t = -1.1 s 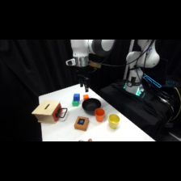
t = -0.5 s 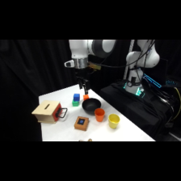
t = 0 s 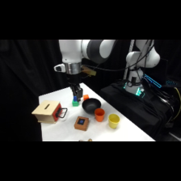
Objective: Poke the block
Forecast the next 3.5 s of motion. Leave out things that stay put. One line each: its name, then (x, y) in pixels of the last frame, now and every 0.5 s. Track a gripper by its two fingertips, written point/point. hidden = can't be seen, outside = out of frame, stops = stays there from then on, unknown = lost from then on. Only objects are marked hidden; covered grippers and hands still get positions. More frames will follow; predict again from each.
black robot gripper: (75, 98)/(78, 102) (74, 107)/(75, 108) (77, 114)/(78, 115) (80, 120)/(81, 121) (82, 121)/(82, 121) (84, 117)/(84, 118) (85, 111)/(86, 112) (86, 109)/(87, 109)

